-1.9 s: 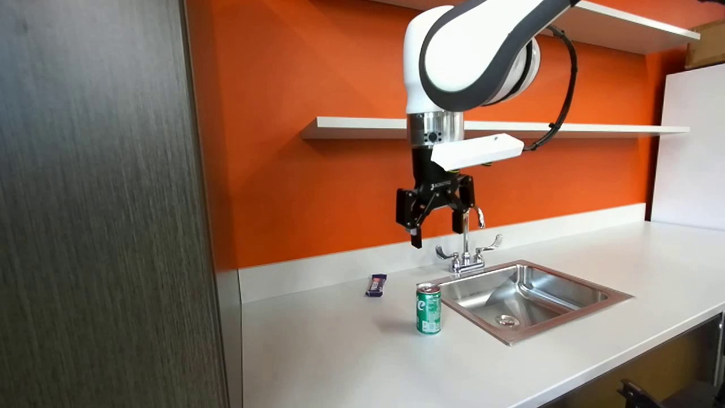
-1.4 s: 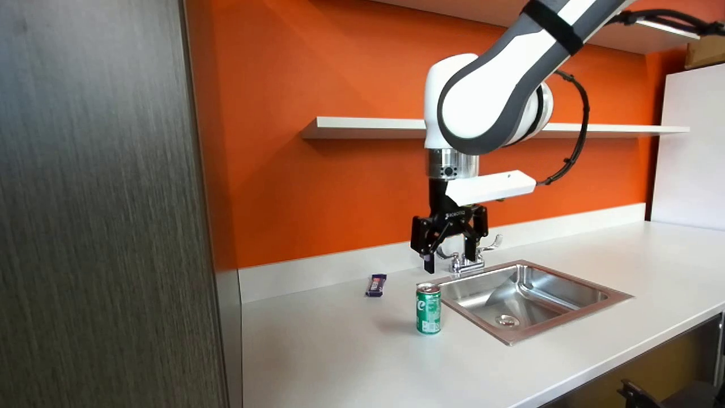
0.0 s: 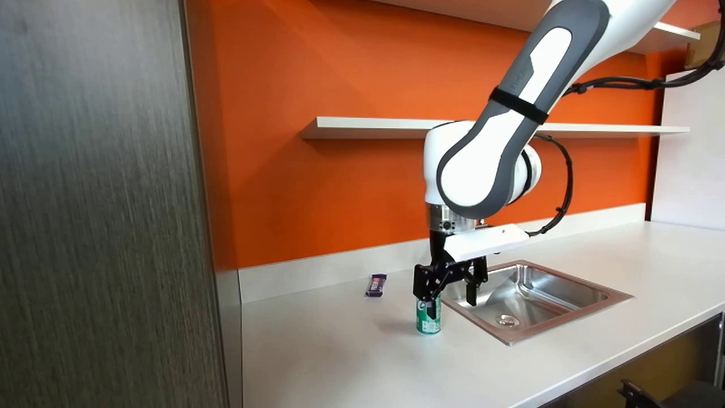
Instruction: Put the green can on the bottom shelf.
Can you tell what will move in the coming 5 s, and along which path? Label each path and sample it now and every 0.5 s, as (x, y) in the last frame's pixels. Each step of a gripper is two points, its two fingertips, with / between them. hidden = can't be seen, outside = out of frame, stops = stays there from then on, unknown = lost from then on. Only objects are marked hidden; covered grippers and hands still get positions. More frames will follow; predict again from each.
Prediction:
gripper: (468, 303)/(434, 316) (462, 311)/(429, 324) (457, 311)/(424, 322) (452, 309)/(418, 319) (450, 299)/(416, 308) (446, 296)/(412, 305) (447, 301)/(412, 309) (440, 291)/(406, 299) (441, 297)/(408, 304) (435, 301)/(413, 306) (434, 300)/(412, 305)

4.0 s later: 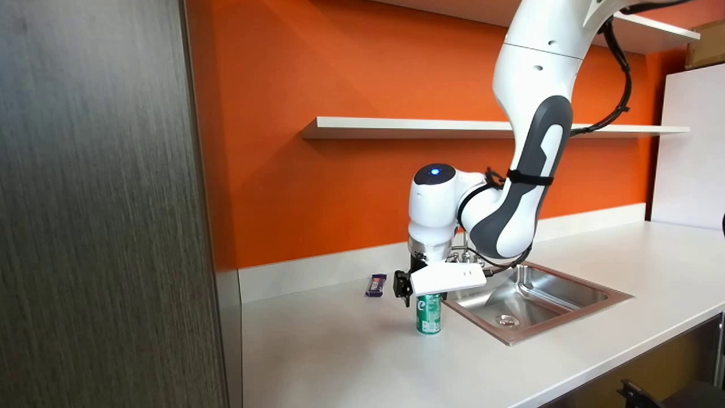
green soda can: (428, 308) (427, 309) (425, 308) (421, 297) (420, 262) (418, 203) (413, 135) (405, 91) (395, 74) (385, 67) (376, 80)
gripper: (441, 297)/(408, 304) (435, 301)/(413, 306) (434, 300)/(412, 305) (430, 291)/(406, 295) (430, 260)/(405, 264) (430, 194)/(404, 198) (424, 122)/(398, 126) (421, 69)/(395, 72) (407, 50)/(383, 52) (395, 61)/(373, 64) (385, 75)/(364, 78)

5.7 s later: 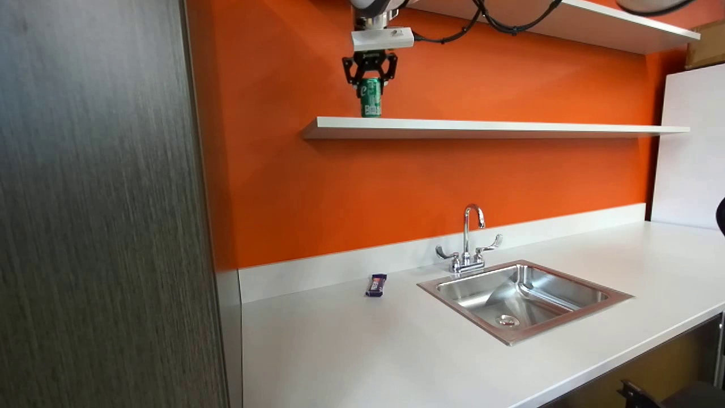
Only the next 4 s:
gripper: (379, 93)/(360, 96) (379, 96)/(359, 99) (385, 93)/(356, 97) (384, 91)/(355, 96) (386, 89)/(354, 93) (407, 96)/(372, 102) (430, 131)/(395, 139) (443, 172)/(411, 183) (454, 192)/(422, 203)

